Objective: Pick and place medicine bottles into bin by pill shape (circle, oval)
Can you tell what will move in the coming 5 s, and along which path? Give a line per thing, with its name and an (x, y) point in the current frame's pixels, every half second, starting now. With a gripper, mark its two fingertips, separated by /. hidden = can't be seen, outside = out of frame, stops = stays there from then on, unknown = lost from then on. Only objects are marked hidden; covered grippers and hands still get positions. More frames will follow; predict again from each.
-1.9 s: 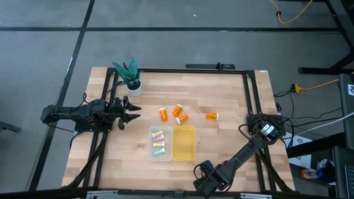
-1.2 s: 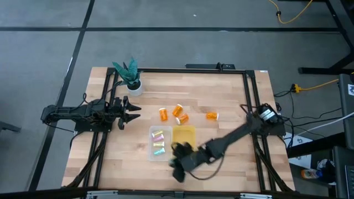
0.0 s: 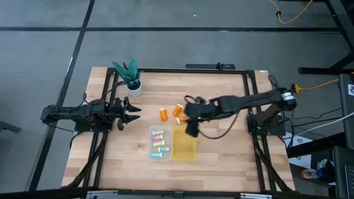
orange medicine bottle: hidden hidden (212, 116) (212, 116) (212, 116) (212, 116) (212, 115) (211, 114) (210, 113) (197, 114) (186, 119)
robot's right gripper: (184, 122)/(186, 115) (213, 117)/(216, 111) (225, 102)/(229, 97) (224, 103)/(228, 98) (215, 102)/(220, 96) (211, 108)/(216, 100) (211, 117)/(214, 109) (211, 120)/(213, 112) (210, 120)/(213, 114) (196, 114)/(199, 109) (185, 130)/(186, 125)

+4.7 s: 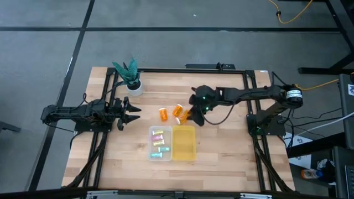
orange medicine bottle: (188, 115) (185, 122) (183, 130) (187, 141) stops
orange medicine bottle: (182, 119) (182, 119) (182, 119) (182, 119) (182, 119) (182, 119) (182, 118) (179, 119) (179, 116) (179, 117) (180, 128)
robot's right gripper: (187, 119)/(188, 114) (183, 133)/(184, 128) (181, 135)/(182, 129) (179, 131)/(180, 125) (184, 119)/(184, 111) (186, 116)/(187, 109) (185, 120)/(185, 113) (184, 122)/(183, 115) (183, 121)/(183, 115) (183, 118)/(183, 112) (185, 133)/(186, 126)

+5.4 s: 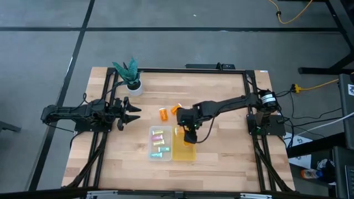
orange medicine bottle: (188, 142) (189, 144) (189, 144) (189, 144) (189, 144) (189, 144) (189, 144) (189, 144) (189, 146) (190, 149) (190, 150)
orange medicine bottle: (181, 130) (184, 135) (185, 137) (185, 137) (185, 137) (185, 137) (185, 137) (185, 137) (185, 137) hidden hidden
orange medicine bottle: (176, 109) (176, 109) (176, 109) (176, 109) (177, 109) (178, 108) (179, 108) (179, 110) (179, 120) (179, 131) hidden
yellow plastic bin: (184, 143) (184, 143) (184, 143) (184, 143) (184, 143) (184, 143) (184, 143) (184, 143) (184, 146) (184, 151) (184, 151)
robot's right gripper: (187, 136)/(188, 129) (186, 135)/(186, 127) (171, 123)/(172, 114) (172, 113)/(172, 105) (175, 114)/(173, 106) (178, 112)/(177, 105) (180, 114)/(180, 106) (182, 111)/(183, 106) (176, 125)/(176, 120) (177, 132)/(177, 126) (179, 140)/(179, 134)

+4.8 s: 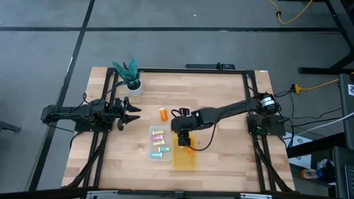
orange medicine bottle: hidden (182, 140) (181, 137) (180, 134) stops
yellow plastic bin: (184, 151) (184, 151) (184, 149) (184, 146) stops
robot's right gripper: (176, 133)/(176, 126) (184, 144)/(184, 138) (184, 140)/(184, 134) (182, 135)/(183, 129) (181, 136)/(182, 127) (165, 129)/(166, 120) (157, 114)/(160, 106) (154, 103)/(159, 97) (157, 112)/(163, 107) (161, 115)/(168, 110) (164, 113)/(170, 108)

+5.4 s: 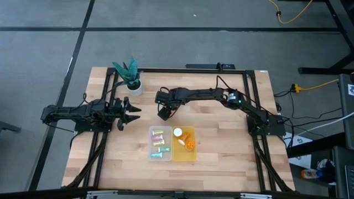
robot's right gripper: (166, 111)/(171, 106) (169, 107)/(172, 103) (182, 116)/(185, 111) (184, 144)/(188, 137) (183, 151)/(188, 141) (183, 153)/(188, 142) (187, 147)/(191, 136) (171, 155)/(175, 143) (187, 145)/(190, 134) (198, 133)/(202, 122) (187, 139)/(192, 129)

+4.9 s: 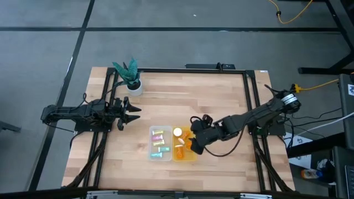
robot's right gripper: (190, 139)/(194, 129) (184, 144)/(187, 134) (189, 145)/(190, 142) (191, 147)/(191, 147) (188, 144)/(188, 144) (184, 144)/(184, 144) (183, 145)/(183, 145) (182, 144)/(182, 143) (189, 148)/(189, 148) (190, 152)/(190, 152) (186, 145)/(186, 144)

